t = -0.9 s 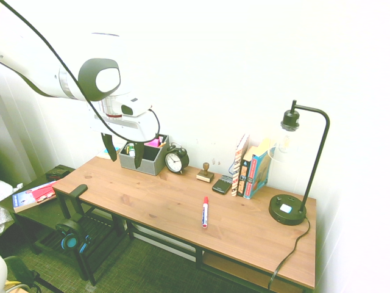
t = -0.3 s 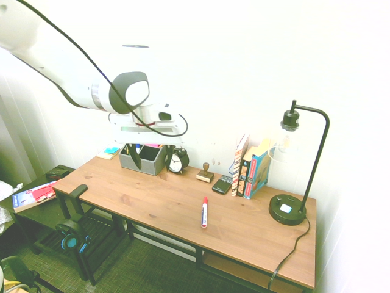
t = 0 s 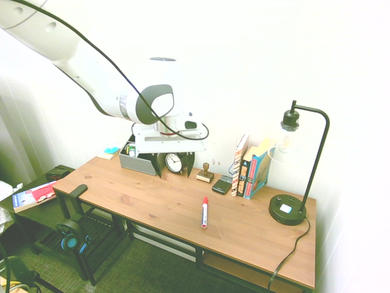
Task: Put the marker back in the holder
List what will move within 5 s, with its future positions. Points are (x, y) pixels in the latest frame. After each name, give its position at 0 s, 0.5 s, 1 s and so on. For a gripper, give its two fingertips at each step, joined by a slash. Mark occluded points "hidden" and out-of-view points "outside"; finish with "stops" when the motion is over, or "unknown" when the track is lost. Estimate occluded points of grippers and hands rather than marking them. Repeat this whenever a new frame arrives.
red-capped marker: (205, 212) (205, 212) (205, 212) (205, 212) (205, 212) (204, 210) (179, 180) (153, 155) (132, 151) (131, 149) (138, 152)
gripper: (187, 174)/(162, 174) (208, 194)/(184, 194) (217, 205)/(194, 205) (219, 210)/(196, 210) (214, 212)/(199, 212) (208, 214)/(203, 214) (198, 191)/(195, 191) (151, 154)/(148, 154) (131, 150)/(129, 149) (131, 150)/(130, 149) (138, 152)/(137, 151)

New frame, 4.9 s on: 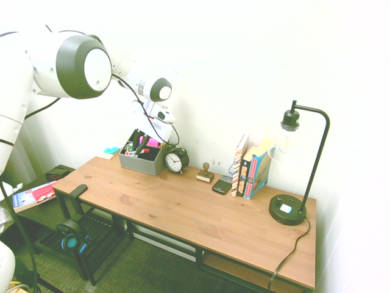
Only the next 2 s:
gripper: (137, 152)/(136, 151) (140, 152)/(139, 151) (140, 152)/(139, 151) (141, 153)/(137, 150) (152, 145)/(139, 136)

